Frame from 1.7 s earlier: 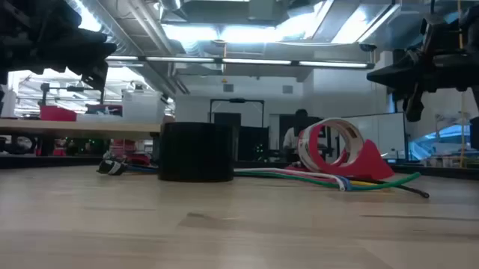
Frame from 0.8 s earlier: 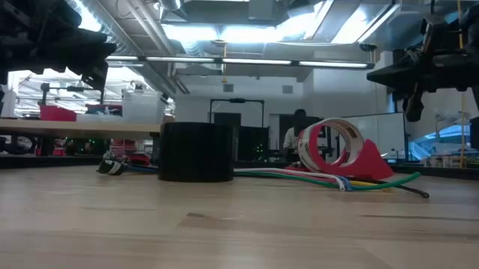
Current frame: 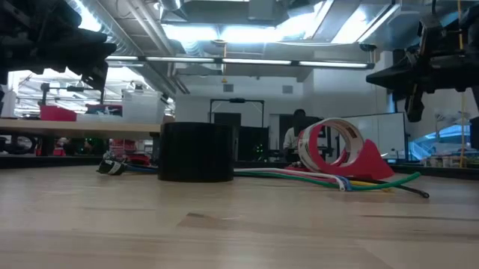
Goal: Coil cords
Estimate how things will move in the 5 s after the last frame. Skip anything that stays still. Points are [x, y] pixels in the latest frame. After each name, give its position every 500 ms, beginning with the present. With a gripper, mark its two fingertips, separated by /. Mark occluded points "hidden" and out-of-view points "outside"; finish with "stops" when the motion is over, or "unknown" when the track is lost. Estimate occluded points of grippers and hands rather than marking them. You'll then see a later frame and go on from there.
gray spool: [138, 160] [138, 160] [138, 160] [138, 160] [138, 160] [138, 160] [141, 157] [156, 143] [171, 129] [192, 113] [239, 93]
red cord: [138, 159] [138, 159] [138, 159] [138, 159] [138, 159] [138, 159] [141, 156] [156, 143] [171, 130] [192, 115] [239, 96]
robot's left gripper: [116, 51]/[109, 43] [120, 50]/[114, 41] [134, 80]/[135, 73] [116, 116]/[121, 111] [104, 149]/[109, 146] [120, 135]/[124, 133] [111, 156]/[124, 149] [130, 162]/[140, 155] [148, 147]/[148, 147] [190, 76]/[190, 76] [233, 61]/[233, 61]
robot's right gripper: [366, 83]/[366, 83] [367, 75]/[367, 76] [361, 86]/[361, 86] [354, 91]/[354, 91] [354, 96]/[354, 96] [354, 96]/[354, 96] [354, 96]/[354, 96] [354, 96]/[354, 96] [353, 96]/[353, 96] [350, 78]/[350, 79] [342, 72]/[342, 72]

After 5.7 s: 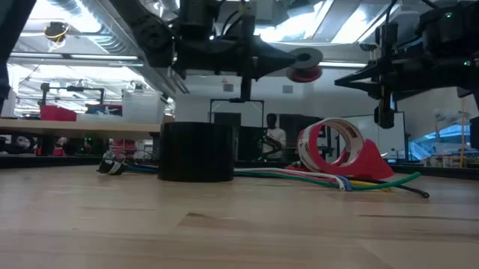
gray spool: [305, 65] [305, 67] [305, 68] [304, 69] [304, 69] [303, 70] [304, 70] [305, 71] [302, 76] stops
red cord: [305, 69] [305, 71] [305, 72] [304, 73] [304, 74] [303, 74] [304, 75] [305, 75] [301, 80] stops
robot's left gripper: [296, 61]/[296, 61] [297, 62]/[297, 62] [297, 64]/[297, 64] [297, 65]/[297, 65] [295, 66]/[295, 66] [297, 65]/[297, 65] [298, 65]/[298, 65] [299, 65]/[299, 65] [298, 62]/[298, 62] [292, 75]/[292, 75] [294, 73]/[294, 73]
robot's right gripper: [334, 84]/[334, 84] [335, 80]/[335, 80] [326, 80]/[326, 80] [323, 81]/[323, 81] [323, 71]/[324, 87] [319, 81]/[321, 97] [319, 74]/[320, 90] [318, 79]/[320, 94] [319, 87]/[322, 102] [319, 85]/[322, 100] [315, 82]/[319, 96]

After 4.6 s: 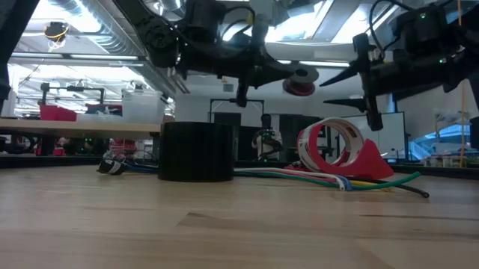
gray spool: [301, 80] [301, 79] [302, 79] [302, 81] [302, 82] [304, 69] [294, 79] [262, 84] [261, 37] [259, 32] [257, 37]
red cord: [299, 84] [300, 83] [301, 83] [300, 84] [299, 85] [302, 73] [284, 83] [252, 88] [256, 47] [257, 40] [257, 42]
robot's left gripper: [293, 74]/[293, 74] [294, 73]/[294, 73] [297, 71]/[297, 71] [298, 66]/[298, 66] [298, 67]/[298, 67] [298, 58]/[298, 58] [292, 65]/[292, 65] [225, 98]/[225, 98] [257, 24]/[257, 24] [257, 27]/[257, 27] [256, 18]/[256, 18]
robot's right gripper: [319, 87]/[322, 102] [313, 81]/[318, 96] [312, 84]/[317, 98] [305, 95]/[311, 109] [306, 98]/[312, 112] [312, 113]/[319, 126] [311, 111]/[319, 124] [312, 84]/[317, 99] [308, 67]/[311, 83] [299, 48]/[300, 65] [268, 31]/[267, 51]

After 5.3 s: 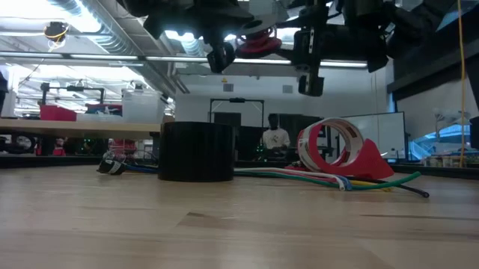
gray spool: [256, 40] [253, 60] [253, 75] [258, 66] [265, 31] [259, 15] [243, 21] [244, 22] [250, 28] [240, 45] [237, 61]
red cord: [257, 43] [256, 63] [259, 74] [265, 61] [265, 32] [251, 30] [228, 54] [228, 57] [232, 64] [221, 77] [218, 90]
robot's left gripper: [252, 23]/[252, 23] [249, 44]/[249, 44] [255, 53]/[255, 53] [259, 53]/[259, 53] [269, 17]/[269, 17] outside [236, 27]/[236, 27] [239, 4]/[239, 4] [246, 17]/[246, 17] [244, 24]/[244, 24] [237, 43]/[237, 43]
robot's right gripper: [269, 30]/[268, 51] [274, 25]/[272, 46] [276, 36]/[276, 58] [278, 49]/[278, 52] [266, 80]/[267, 85] [266, 64]/[268, 81] [263, 47]/[264, 65] [264, 49]/[264, 67] [264, 39]/[263, 59] [264, 44]/[264, 63] [267, 47]/[266, 66]

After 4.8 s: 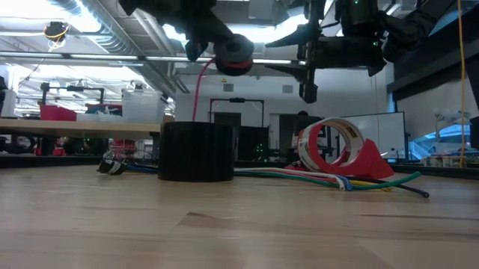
gray spool: [234, 55] [244, 61] [259, 49] [259, 49] [257, 49] [257, 54] [259, 57] [260, 56] [260, 56] [260, 63] [263, 92]
red cord: [215, 84] [225, 92] [241, 87] [238, 86] [236, 85] [236, 90] [238, 94] [240, 95] [242, 96] [245, 100] [254, 102]
robot's left gripper: [232, 42]/[232, 42] [249, 47]/[249, 47] [256, 34]/[256, 34] [256, 37]/[256, 36] [250, 52]/[252, 47] [240, 65]/[242, 60] [231, 77]/[232, 74] [234, 87]/[235, 85] [235, 85]/[237, 83] [239, 79]/[239, 79] [242, 77]/[242, 77]
robot's right gripper: [266, 48]/[266, 66] [267, 48]/[267, 66] [268, 45]/[267, 64] [267, 50]/[267, 53] [266, 54]/[266, 55] [265, 56]/[265, 57] [269, 66]/[269, 67] [269, 61]/[269, 61] [269, 61]/[269, 62] [270, 67]/[270, 68] [274, 95]/[274, 95]

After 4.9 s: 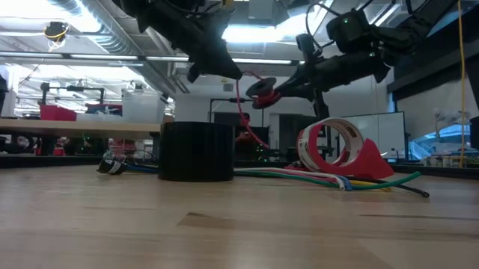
gray spool: [263, 93] [263, 84] [265, 67] [273, 82] [282, 100] [286, 93] [282, 63] [291, 102] [288, 119] [282, 100] [272, 81]
red cord: [252, 105] [268, 84] [241, 93] [251, 91] [267, 86] [272, 73] [243, 96] [265, 93] [279, 74] [271, 76] [241, 97]
robot's left gripper: [241, 78]/[242, 78] [256, 54]/[256, 54] [224, 91]/[224, 91] [230, 77]/[230, 77] [249, 57]/[249, 57] [256, 37]/[256, 37] [223, 84]/[223, 84] [235, 71]/[235, 71] [257, 38]/[257, 38] [253, 37]/[253, 37] [226, 77]/[226, 77]
robot's right gripper: [274, 94]/[274, 95] [273, 85]/[273, 86] [274, 67]/[274, 68] [284, 92]/[284, 93] [290, 96]/[291, 97] [294, 93]/[295, 94] [292, 60]/[292, 61] [301, 97]/[302, 97] [297, 119]/[297, 120] [290, 98]/[291, 99] [284, 80]/[284, 81]

